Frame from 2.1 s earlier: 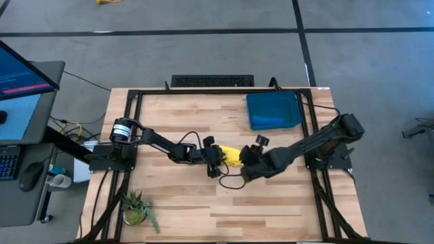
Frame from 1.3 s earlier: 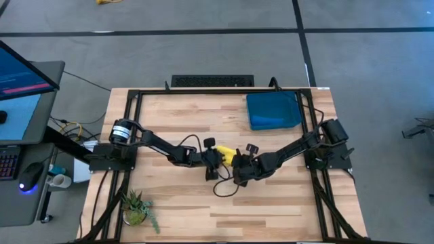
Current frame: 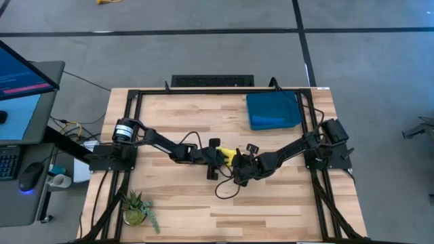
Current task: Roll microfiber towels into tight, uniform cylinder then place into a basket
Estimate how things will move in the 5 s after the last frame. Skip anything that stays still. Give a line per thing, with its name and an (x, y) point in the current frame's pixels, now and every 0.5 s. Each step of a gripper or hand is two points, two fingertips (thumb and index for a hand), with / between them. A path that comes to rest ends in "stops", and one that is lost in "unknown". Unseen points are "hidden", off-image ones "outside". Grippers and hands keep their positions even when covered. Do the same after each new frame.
yellow microfiber towel: (227, 156) (233, 158) (233, 159) (233, 160) (233, 160) (232, 161) (232, 165) (235, 161) (246, 147) (256, 131) (265, 113)
robot's left gripper: (227, 159)/(226, 163) (223, 162)/(223, 165) (223, 161)/(224, 165) (224, 161)/(224, 165) (224, 161)/(224, 165) (224, 160)/(224, 164) (217, 161)/(217, 165) (204, 161)/(203, 165) (202, 163)/(202, 167) (203, 164)/(203, 168) (207, 161)/(206, 164)
robot's right gripper: (240, 165)/(241, 162) (239, 167)/(241, 163) (248, 151)/(250, 145) (236, 151)/(238, 144) (230, 157)/(231, 148) (231, 162)/(232, 158) (232, 165)/(232, 165) (236, 166)/(236, 166) (242, 155)/(242, 155) (260, 126)/(260, 126) (273, 101)/(273, 101)

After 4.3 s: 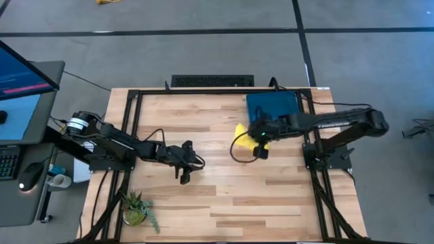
yellow microfiber towel: (252, 138) (261, 120) (270, 103) (268, 107) (264, 105) stops
robot's left gripper: (203, 164)/(203, 168) (205, 164)/(205, 168) (205, 144)/(204, 147) (202, 131)/(202, 134) (200, 128)/(200, 131) (199, 129)/(199, 132) (199, 125)/(199, 128) (187, 127)/(187, 131) (174, 132)/(174, 132) (169, 137)/(169, 137) (168, 147)/(168, 147)
robot's right gripper: (250, 140)/(250, 140) (270, 108)/(270, 108) (270, 102)/(270, 102) (267, 107)/(267, 107) (263, 103)/(263, 102) (263, 105)/(262, 99) (262, 102)/(263, 97) (246, 116)/(246, 111) (243, 131)/(244, 125) (246, 122)/(247, 117) (255, 124)/(256, 119)

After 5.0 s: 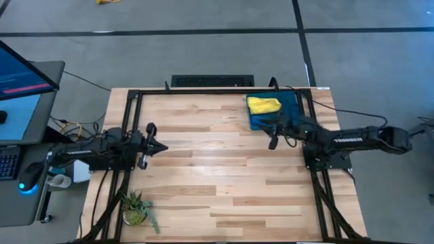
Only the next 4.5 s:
hand on the left: outside outside outside outside outside outside outside (1, 209)/(10, 199) (18, 176)/(31, 166) (17, 177)/(29, 168)
robot's right gripper: (255, 124)/(256, 119) (259, 130)/(260, 125) (260, 127)/(261, 122) (258, 130)/(259, 126) (257, 134)/(258, 130) (258, 137)/(259, 133) stops

